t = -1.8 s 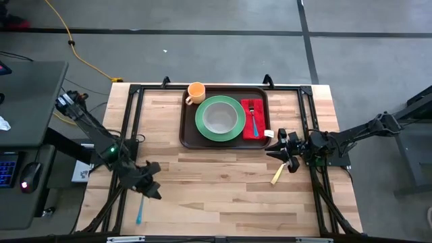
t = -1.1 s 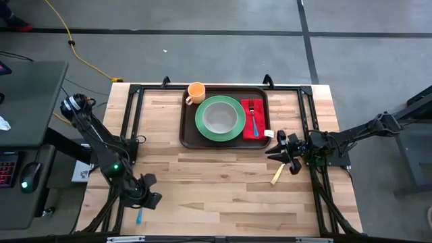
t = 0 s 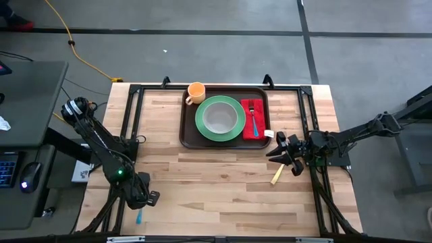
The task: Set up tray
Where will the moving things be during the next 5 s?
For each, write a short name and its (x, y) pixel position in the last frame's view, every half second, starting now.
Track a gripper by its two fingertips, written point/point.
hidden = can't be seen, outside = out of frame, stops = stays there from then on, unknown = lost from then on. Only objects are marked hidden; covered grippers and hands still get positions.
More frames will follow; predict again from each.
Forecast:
robot's left gripper: (142, 204)/(144, 204) (141, 201)/(143, 201) (137, 202)/(140, 203) (140, 200)/(142, 201) (137, 199)/(144, 201) (139, 197)/(147, 199) (140, 197)/(145, 199) (140, 197)/(145, 198) stops

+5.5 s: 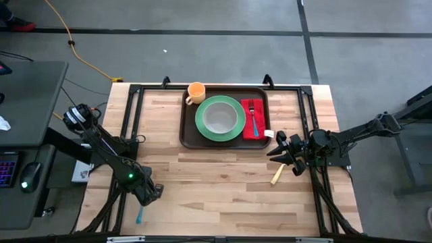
spoon with blue handle: (142, 202) (143, 202) (145, 200) (153, 200) (167, 190) (182, 180) (196, 164) (211, 145) (225, 135) (234, 130) (237, 129)
robot's left gripper: (142, 194)/(145, 195) (146, 193)/(146, 193) (148, 191)/(148, 191) (155, 191)/(155, 191) (165, 186)/(165, 186) (183, 174)/(183, 174) (198, 158)/(198, 158) (210, 136)/(210, 136) (230, 129)/(230, 129) (236, 124)/(236, 124) (238, 122)/(238, 122)
robot's right gripper: (270, 160)/(268, 156) (269, 158)/(268, 155) (269, 159)/(268, 155) (269, 159)/(268, 155) (269, 158)/(268, 155) (269, 158)/(268, 155) (269, 158)/(267, 154) (268, 154)/(266, 151) (268, 154)/(266, 151) (267, 152)/(266, 149) (267, 144)/(266, 141)

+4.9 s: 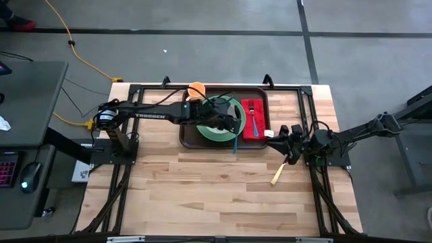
robot's right gripper: (267, 144)/(266, 141) (266, 144)/(265, 142) (260, 145)/(260, 142) (247, 141)/(248, 138) (243, 138)/(244, 136) (241, 136)/(243, 132) (239, 136)/(242, 132) (238, 134)/(240, 130) (238, 132)/(241, 130) stops

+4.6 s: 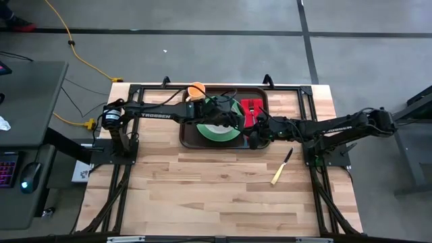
spoon with blue handle: (243, 125) (243, 125) (243, 124) (243, 123) (244, 122) (245, 120) (246, 110) (250, 106) (251, 111) (250, 117) (251, 118)
robot's left gripper: (244, 119)/(244, 119) (243, 119)/(243, 119) (242, 118)/(244, 119) (241, 120)/(243, 121) (241, 120)/(243, 121) (235, 122)/(238, 123) (211, 107)/(214, 110) (189, 89)/(192, 92) (177, 82)/(179, 84) (164, 79)/(167, 81) (163, 82)/(166, 84)
robot's right gripper: (239, 130)/(240, 130) (239, 130)/(239, 130) (239, 129)/(239, 129) (239, 127)/(239, 127) (239, 127)/(239, 127) (241, 121)/(241, 121) (245, 109)/(245, 109) (250, 103)/(250, 103) (250, 112)/(250, 112) (245, 117)/(245, 117) (248, 117)/(248, 117)

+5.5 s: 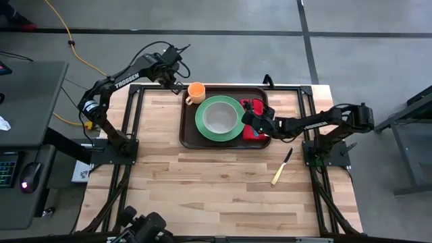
robot's right gripper: (247, 118)/(247, 118) (244, 120)/(244, 120) (245, 119)/(245, 119) (247, 121)/(247, 121) (247, 121)/(247, 121) (247, 120)/(247, 120) (247, 121)/(247, 121) (246, 120)/(249, 120) (249, 117)/(251, 117) (258, 121)/(259, 121) (259, 128)/(261, 127)

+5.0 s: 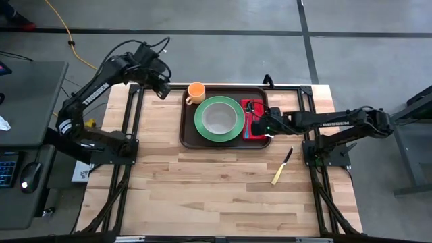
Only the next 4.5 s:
robot's left gripper: (163, 85)/(165, 87) (158, 91)/(161, 93) (158, 93)/(160, 95) (156, 106)/(157, 108) (155, 114)/(156, 116) stops
robot's right gripper: (259, 128)/(261, 127) (256, 123)/(258, 123) (257, 119)/(259, 119) (250, 122)/(251, 121) (248, 116)/(249, 116) (250, 108)/(251, 108) (249, 110)/(250, 110) (247, 110)/(248, 110) (250, 108)/(251, 108) (252, 106)/(253, 106)

